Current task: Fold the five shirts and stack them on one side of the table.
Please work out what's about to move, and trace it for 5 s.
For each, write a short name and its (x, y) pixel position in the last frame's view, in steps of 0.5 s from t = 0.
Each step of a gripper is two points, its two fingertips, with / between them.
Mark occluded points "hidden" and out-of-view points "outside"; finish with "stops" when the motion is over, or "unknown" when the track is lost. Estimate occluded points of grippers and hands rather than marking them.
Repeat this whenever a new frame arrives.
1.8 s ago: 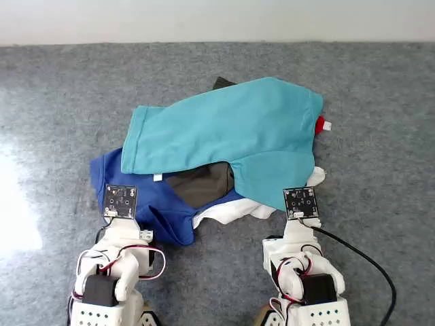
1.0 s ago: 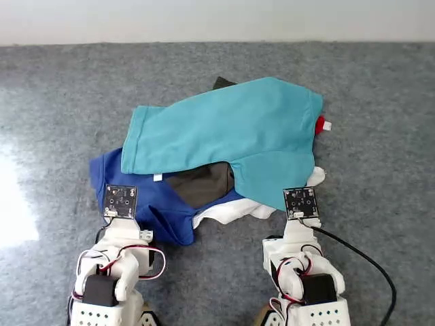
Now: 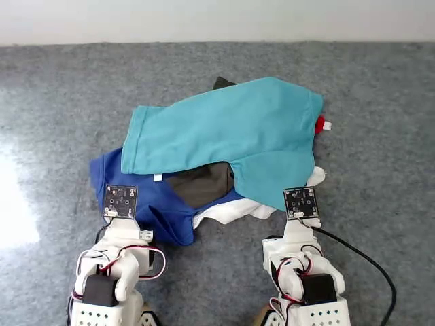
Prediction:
teal shirt: (235, 136) (235, 136) (235, 136) (235, 136) (235, 136) (235, 136) (239, 130) (211, 114) (111, 133) (30, 165) (22, 176)
royal blue shirt: (163, 190) (163, 192) (163, 192) (163, 192) (163, 192) (163, 192) (162, 180) (128, 154) (56, 174) (6, 213) (6, 234)
dark gray shirt: (216, 149) (216, 149) (216, 149) (216, 149) (216, 149) (216, 149) (215, 137) (186, 118) (102, 138) (36, 167) (31, 172)
white shirt: (239, 190) (239, 190) (239, 190) (239, 190) (239, 190) (239, 190) (238, 182) (189, 165) (99, 197) (40, 239) (38, 246)
red shirt: (241, 138) (241, 138) (241, 138) (241, 138) (241, 138) (241, 138) (241, 138) (238, 137) (215, 140) (194, 144) (194, 144)
left gripper: (121, 221)/(128, 221) (135, 221)/(141, 223) (124, 185)/(131, 187) (139, 162)/(149, 173) (177, 166)/(194, 203) (189, 181)/(207, 224) (186, 164)/(195, 180) (112, 121)/(119, 125) outside outside outside

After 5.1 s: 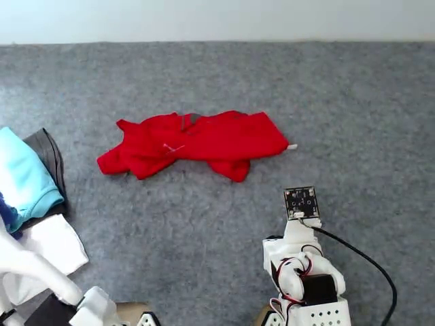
royal blue shirt: (5, 238) (7, 248) hidden hidden (7, 248) stops
left gripper: outside outside (0, 187)/(26, 194) (31, 177)/(58, 181) (48, 177)/(74, 182) (88, 163)/(112, 170) (162, 126)/(182, 139) (229, 119)/(249, 137) (247, 132)/(257, 142) (253, 126)/(259, 132) (239, 117)/(245, 123)
right gripper: (289, 229)/(296, 228) (289, 229)/(296, 228) (289, 229)/(296, 228) (289, 229)/(296, 228) (293, 208)/(300, 208) (307, 199)/(313, 199) (315, 219)/(322, 219) (342, 224)/(349, 226) stops

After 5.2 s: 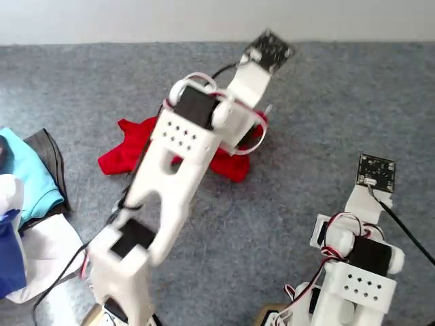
red shirt: (189, 143) (200, 154) (200, 154) (200, 154) (200, 154) (201, 155) (203, 156) (203, 157) (203, 157) (203, 157) (196, 149)
left gripper: (230, 115)/(237, 122) (135, 165)/(153, 178) (181, 168)/(200, 190) (241, 166)/(257, 197) (253, 170)/(266, 194) (263, 180)/(270, 191) (271, 186)/(278, 200) (270, 189)/(279, 207) (270, 191)/(277, 204) (270, 193)/(275, 202) (245, 155)/(251, 162)

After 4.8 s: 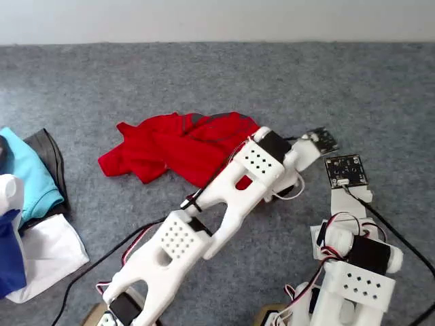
red shirt: (203, 155) (187, 139) (164, 146) (161, 165) (162, 173) (162, 174) (163, 175) (167, 179) (173, 187) stops
left gripper: (271, 182)/(275, 188) (207, 115)/(214, 122) (94, 135)/(103, 139) (88, 194)/(95, 197) (96, 213)/(103, 215) (95, 214)/(103, 217) (95, 214)/(102, 216) (92, 212)/(100, 215) (93, 212)/(101, 215) (97, 212)/(104, 215) (99, 213)/(107, 215)
right gripper: (336, 228)/(343, 227) (336, 228)/(343, 227) (309, 218)/(315, 215) (288, 194)/(295, 189) (243, 160)/(255, 150) (203, 145)/(218, 134) (200, 142)/(206, 137) (208, 149)/(216, 144) (219, 171)/(232, 161) (211, 175)/(227, 162) (208, 182)/(224, 169)

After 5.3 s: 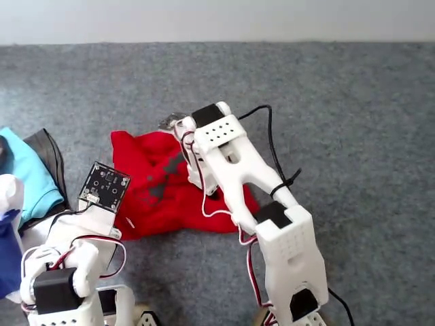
red shirt: (174, 188) (174, 188) (174, 188) (174, 188) (174, 188) (175, 182) (178, 159) (176, 157) (219, 162) (234, 174) (226, 191)
left gripper: (99, 213)/(107, 215) (99, 213)/(107, 215) (99, 213)/(107, 215) (99, 213)/(107, 215) (99, 212)/(106, 214) (92, 200)/(100, 203) (59, 151)/(69, 154) (36, 107)/(46, 115) (57, 108)/(66, 117) (23, 110)/(35, 122) (8, 122)/(22, 134)
right gripper: (211, 189)/(223, 178) (217, 195)/(225, 189) (214, 195)/(222, 189) (212, 195)/(219, 189) (213, 194)/(220, 189) (229, 177)/(236, 172) (276, 125)/(283, 117) (302, 96)/(312, 82) (372, 58)/(385, 37) (434, 103)/(434, 75) (434, 118)/(434, 92)

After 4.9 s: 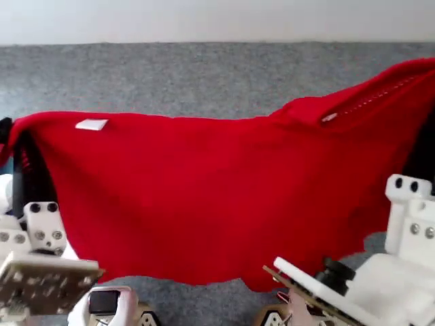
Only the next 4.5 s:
red shirt: (221, 192) (248, 187) (234, 169) (221, 151) (207, 132) (209, 142) (211, 164) (212, 174) (212, 172) (212, 170)
left gripper: (10, 119)/(24, 130) (1, 137)/(14, 147) (34, 105)/(45, 113) (67, 73)/(76, 80) (99, 41)/(107, 47) (102, 66)/(110, 71) (104, 126)/(110, 130) (102, 155)/(109, 158) (100, 142)/(107, 144) (99, 130)/(106, 133)
right gripper: (434, 105)/(434, 78) (434, 170)/(434, 146) (383, 114)/(386, 97) (333, 58)/(338, 49) (282, 3)/(290, 0) (280, 28)/(288, 24) (297, 96)/(303, 89) (304, 133)/(310, 127) (305, 124)/(312, 118) (307, 117)/(313, 111)

